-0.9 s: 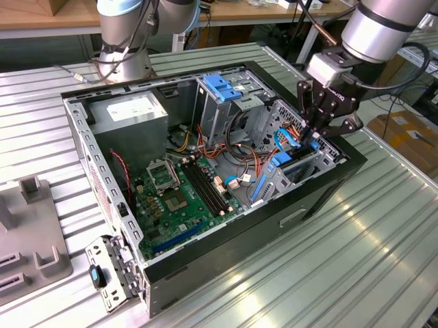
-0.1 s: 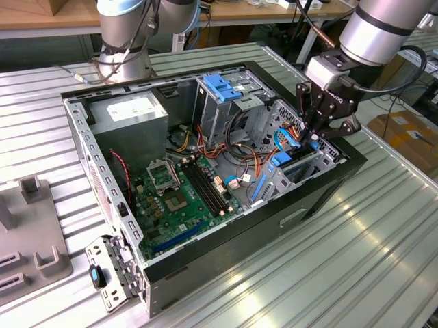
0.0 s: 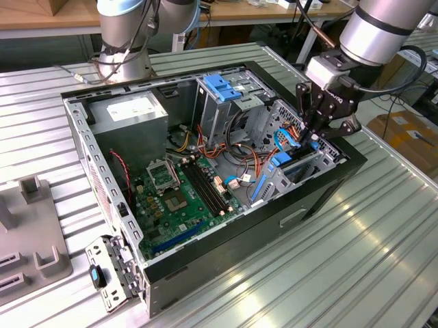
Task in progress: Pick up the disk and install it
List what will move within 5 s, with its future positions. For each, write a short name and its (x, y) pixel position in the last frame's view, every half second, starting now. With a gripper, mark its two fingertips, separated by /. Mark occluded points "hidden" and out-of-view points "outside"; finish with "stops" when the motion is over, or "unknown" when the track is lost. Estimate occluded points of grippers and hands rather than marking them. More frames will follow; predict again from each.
gripper: (305, 139)/(307, 142) (304, 140)/(307, 142) (303, 141)/(306, 144) (303, 142)/(305, 144) (303, 142)/(305, 145) (302, 141)/(306, 146) (303, 138)/(308, 143) (308, 130)/(313, 136) (310, 126)/(315, 131) (305, 128)/(311, 134) (305, 128)/(310, 134)

